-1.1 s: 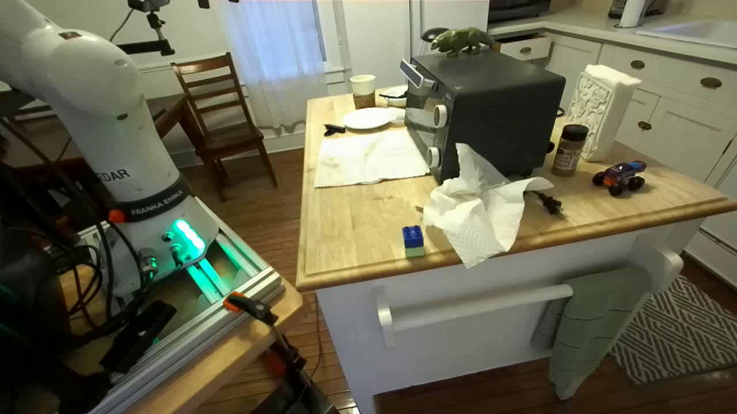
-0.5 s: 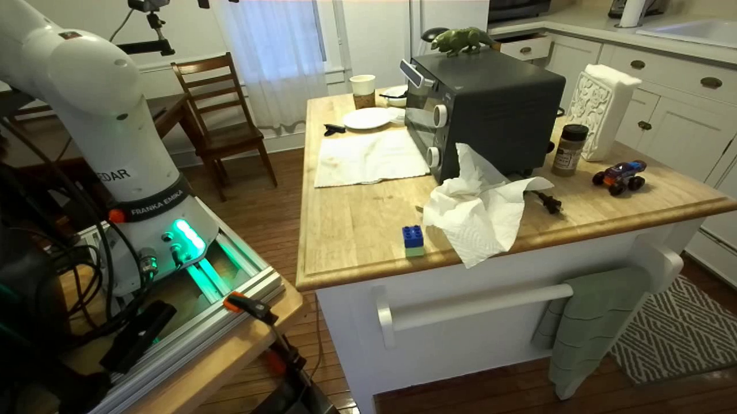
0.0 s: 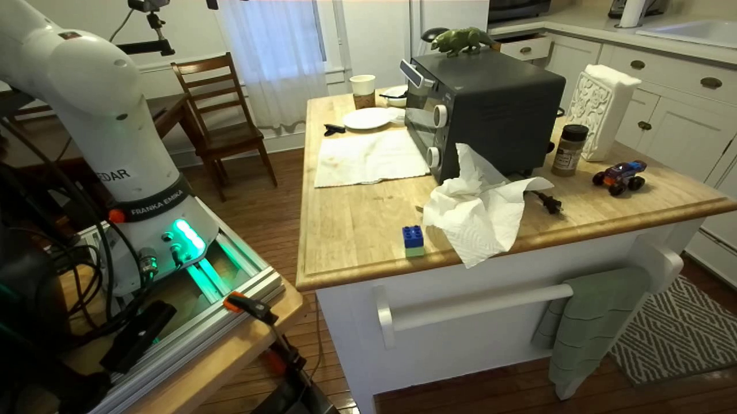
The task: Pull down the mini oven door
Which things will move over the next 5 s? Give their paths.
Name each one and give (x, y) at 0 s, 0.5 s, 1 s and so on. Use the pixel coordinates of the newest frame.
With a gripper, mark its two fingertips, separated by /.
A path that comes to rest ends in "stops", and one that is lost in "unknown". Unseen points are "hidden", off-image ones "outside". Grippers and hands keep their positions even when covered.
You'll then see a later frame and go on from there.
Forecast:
gripper: outside/(216, 8) (304, 8)/(266, 18) (340, 37)/(300, 45) (364, 61)/(326, 69) (365, 61)/(327, 70) (376, 63)/(339, 73) (393, 64)/(356, 77) (402, 64)/(366, 78) (411, 65)/(375, 80) (411, 71)/(376, 84) (415, 66)/(380, 81)

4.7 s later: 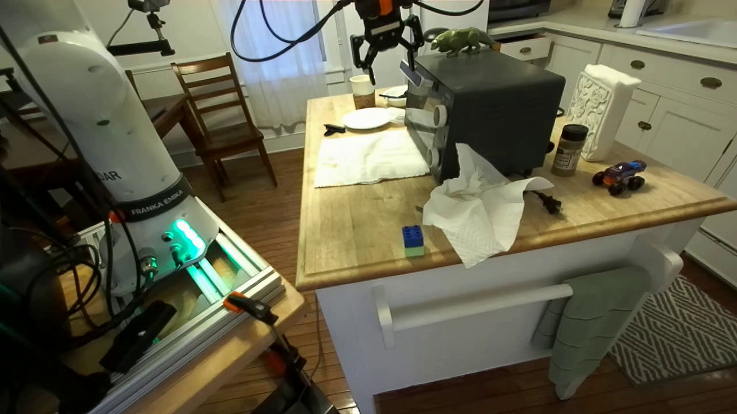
mini oven glass door: (418, 108) (418, 108) (418, 108) (413, 109) (409, 110) (403, 114) (401, 115) (398, 117) (393, 122) (388, 134) (383, 145)
gripper: (411, 71)/(375, 84) (421, 63)/(385, 79) (423, 73)/(388, 88) (410, 80)/(374, 90) (395, 89)/(359, 93) (383, 97)/(347, 98) (380, 99)/(344, 99) (371, 95)/(335, 97) (360, 87)/(324, 91) (363, 88)/(327, 90) (369, 90)/(336, 90)

